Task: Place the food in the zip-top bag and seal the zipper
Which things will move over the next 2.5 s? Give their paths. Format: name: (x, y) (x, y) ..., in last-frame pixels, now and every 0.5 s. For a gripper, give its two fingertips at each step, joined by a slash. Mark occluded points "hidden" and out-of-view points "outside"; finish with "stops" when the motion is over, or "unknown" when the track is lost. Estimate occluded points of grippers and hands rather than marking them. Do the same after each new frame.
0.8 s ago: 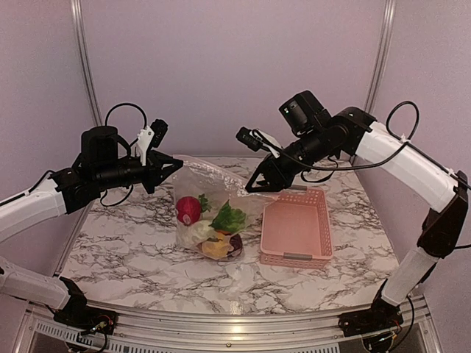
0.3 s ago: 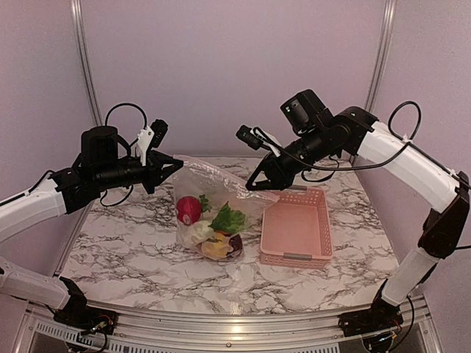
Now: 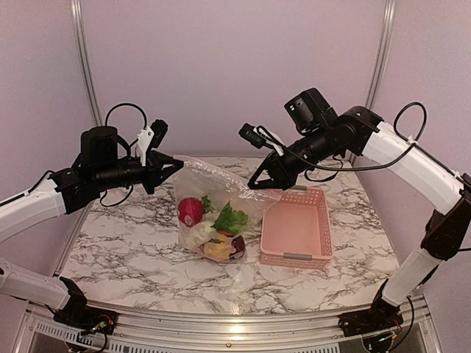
clear zip-top bag of toy food: (219, 208) (216, 209) (213, 208) (211, 203) (204, 223) (197, 252)
robot's left gripper: (182, 164)/(182, 164) (180, 165)/(180, 165) (177, 165)/(177, 165) (170, 146)/(182, 153) (132, 125)/(160, 134) (105, 119)/(136, 118)
robot's right gripper: (250, 186)/(251, 184) (262, 198)/(263, 197) (263, 203)/(267, 197) (267, 145)/(287, 136) (284, 127)/(314, 124) (286, 111)/(317, 112)

